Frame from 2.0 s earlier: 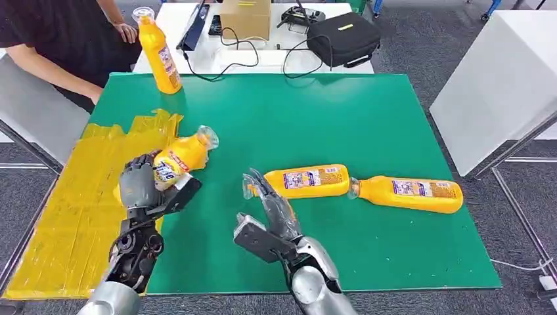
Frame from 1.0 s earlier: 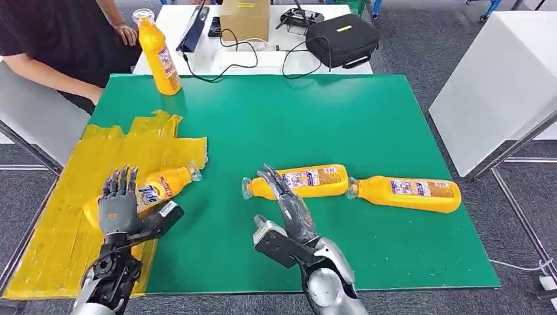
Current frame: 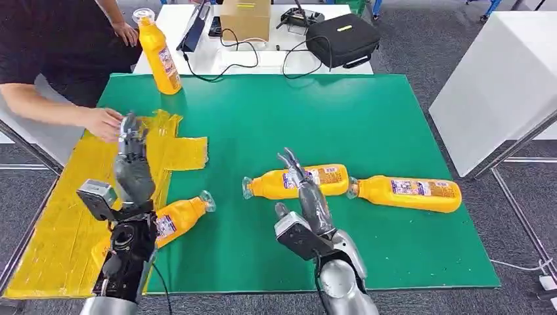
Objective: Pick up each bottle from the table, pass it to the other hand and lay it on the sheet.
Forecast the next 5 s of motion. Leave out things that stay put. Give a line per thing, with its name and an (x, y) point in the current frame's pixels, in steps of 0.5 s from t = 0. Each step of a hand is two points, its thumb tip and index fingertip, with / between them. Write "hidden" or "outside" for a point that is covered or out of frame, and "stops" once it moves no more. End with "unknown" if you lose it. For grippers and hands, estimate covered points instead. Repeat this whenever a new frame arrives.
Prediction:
orange detergent bottle: (151, 230) (146, 224) (135, 185) (125, 148) (126, 101) (133, 55) stops
left robot hand: (119, 178)/(138, 119) (150, 187)/(191, 128) (155, 192)/(195, 134) (154, 198)/(192, 137) stops
right robot hand: (279, 207)/(279, 154) (289, 190)/(294, 133) (282, 196)/(282, 130) stops
human hand on the left: (118, 116)/(127, 130) (158, 161)/(158, 178) (138, 125)/(140, 136) (129, 134)/(127, 149) (125, 99)/(129, 114) (130, 64)/(136, 77) (120, 73)/(122, 87) (110, 83)/(108, 96) (108, 84)/(105, 97) (106, 88)/(104, 101) (105, 90)/(103, 103)

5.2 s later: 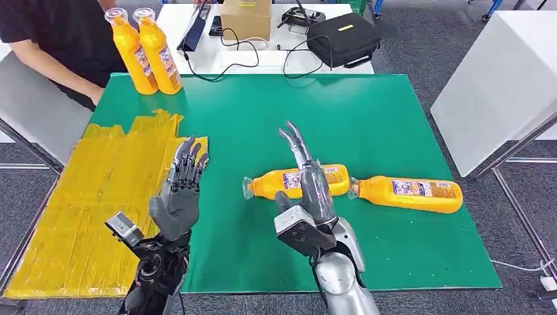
left robot hand: (153, 199)/(191, 137) (163, 187)/(196, 157) (169, 188)/(196, 176) (170, 206)/(191, 190) (171, 214)/(187, 182) (170, 220)/(184, 176) (167, 221)/(181, 174) (165, 221)/(179, 174) (162, 219)/(176, 172) (159, 217)/(173, 171) (157, 217)/(173, 171)
right robot hand: (279, 195)/(279, 130) (279, 179)/(272, 154) (287, 175)/(273, 173) (301, 190)/(285, 183) (288, 207)/(294, 175) (314, 225)/(338, 177) (408, 246)/(442, 199) (460, 249)/(497, 203) (430, 221)/(457, 177) (405, 198)/(425, 156) (415, 181)/(432, 134)

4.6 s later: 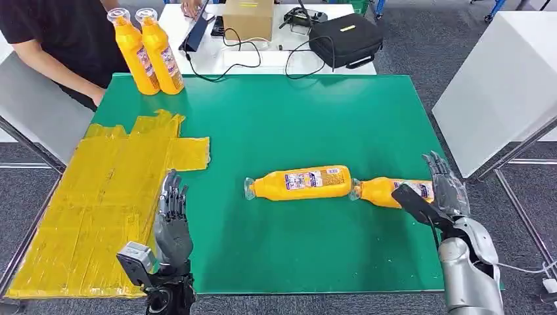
orange detergent bottle: (408, 193) (408, 193) (408, 193) (408, 193) (408, 193) (409, 193) (413, 194) (423, 198) (423, 199) (423, 200) (416, 198)
left robot hand: (158, 217)/(173, 171) (157, 218)/(172, 171) (158, 211)/(174, 162) (162, 211)/(178, 162) (165, 211)/(182, 161) (167, 211)/(185, 160) (173, 210)/(193, 161) (178, 207)/(198, 159) (179, 207)/(199, 159) (180, 206)/(200, 159) (172, 211)/(192, 163)
right robot hand: (404, 197)/(424, 156) (418, 177)/(434, 129) (415, 171)/(430, 125) (409, 179)/(422, 133) (403, 187)/(415, 142) (403, 198)/(415, 154) (415, 222)/(425, 176) (424, 228)/(434, 182) (422, 230)/(434, 185) (420, 231)/(433, 187) (416, 229)/(427, 183)

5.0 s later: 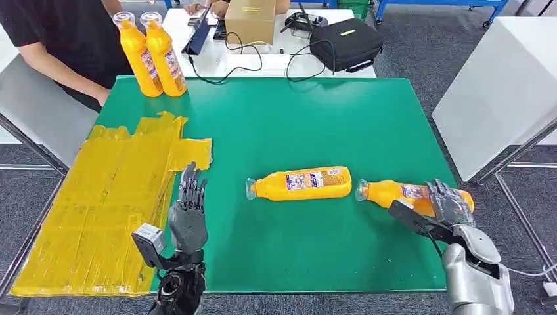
orange detergent bottle: (416, 198) (409, 204) (410, 205) (411, 206) (405, 206) (404, 207) (406, 207) (406, 207) (406, 207) (406, 206) (406, 199)
left robot hand: (172, 211)/(192, 163) (164, 215)/(185, 167) (165, 211)/(185, 163) (165, 207)/(185, 159) (164, 210)/(184, 162) (162, 214)/(184, 165) (161, 213)/(183, 163) (160, 209)/(181, 158) (158, 205)/(179, 154) (158, 201)/(176, 151) (158, 197)/(176, 148)
right robot hand: (416, 229)/(427, 183) (420, 231)/(426, 183) (425, 233)/(434, 187) (429, 235)/(441, 191) (429, 236)/(439, 192) (465, 218)/(473, 169) (481, 212)/(485, 159) (466, 223)/(465, 168) (452, 233)/(444, 177) (436, 223)/(436, 170) (413, 213)/(409, 165)

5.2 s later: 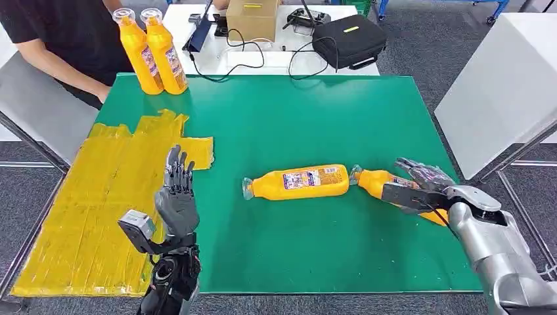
orange detergent bottle: (140, 56) (140, 56) (140, 56) (137, 59) (131, 64) (126, 68) (128, 64) (129, 59) stops
orange detergent bottle: (406, 196) (408, 195) (413, 202) (408, 204) (398, 201) (386, 198) (333, 183) (280, 167) (241, 165) (218, 175) (219, 177)
orange detergent bottle: (298, 183) (298, 183) (298, 183) (294, 183) (288, 184) (283, 185) (285, 185) stops
left robot hand: (158, 195)/(177, 146) (155, 193)/(172, 146) (153, 194)/(169, 147) (151, 195)/(166, 147) (149, 194)/(164, 147) (148, 194)/(162, 146) (167, 197)/(168, 150) (186, 200)/(174, 153) (219, 200)/(194, 155) (235, 200)/(199, 168) (235, 199)/(199, 168)
right robot hand: (402, 209)/(396, 163) (422, 217)/(413, 171) (444, 233)/(434, 188) (440, 238)/(435, 195) (427, 235)/(426, 196) (411, 232)/(414, 196) (352, 220)/(361, 182) (293, 208)/(308, 167) (249, 212)/(272, 173) (229, 223)/(250, 185) (228, 224)/(250, 186)
human hand on the left: (112, 88)/(109, 102) (114, 87)/(110, 101) (114, 87)/(110, 101) (110, 91)/(106, 105) (104, 97)/(100, 111) (98, 102)/(94, 116) (100, 98)/(96, 112) (102, 94)/(98, 108) stops

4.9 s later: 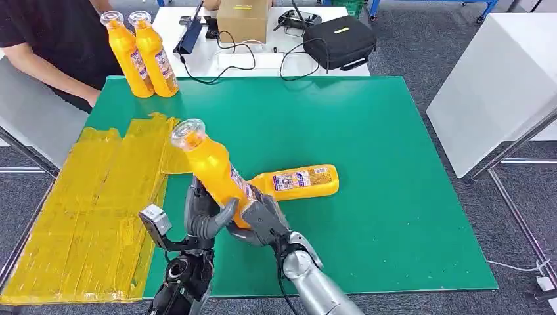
orange detergent bottle: (218, 175) (219, 184) (220, 193) (193, 186) (146, 167) (135, 171) (145, 188) (150, 186) (149, 179) (147, 178) (119, 120)
left robot hand: (235, 199)/(199, 167) (236, 197)/(199, 171) (237, 195)/(198, 175) (214, 185)/(168, 170) (175, 169)/(118, 159) (163, 174)/(128, 144) (171, 193)/(162, 153) (178, 198)/(164, 161) (162, 191)/(141, 149) (131, 183)/(111, 131) (123, 182)/(97, 117)
right robot hand: (228, 223)/(251, 185) (229, 229)/(247, 189) (229, 235)/(243, 193) (246, 227)/(249, 180) (273, 209)/(263, 155) (291, 189)/(276, 133) (295, 181)/(282, 129) (284, 185)/(284, 137) (279, 192)/(291, 149) (282, 201)/(300, 161) (285, 208)/(299, 169)
human hand on the left: (102, 91)/(98, 105) (102, 91)/(99, 105) (103, 91)/(99, 105) (103, 91)/(99, 105) (103, 91)/(99, 105) (102, 91)/(99, 105) (103, 91)/(100, 105) (103, 75)/(108, 85) (109, 96)/(111, 106) (122, 148)/(108, 163) (105, 120)/(96, 148)

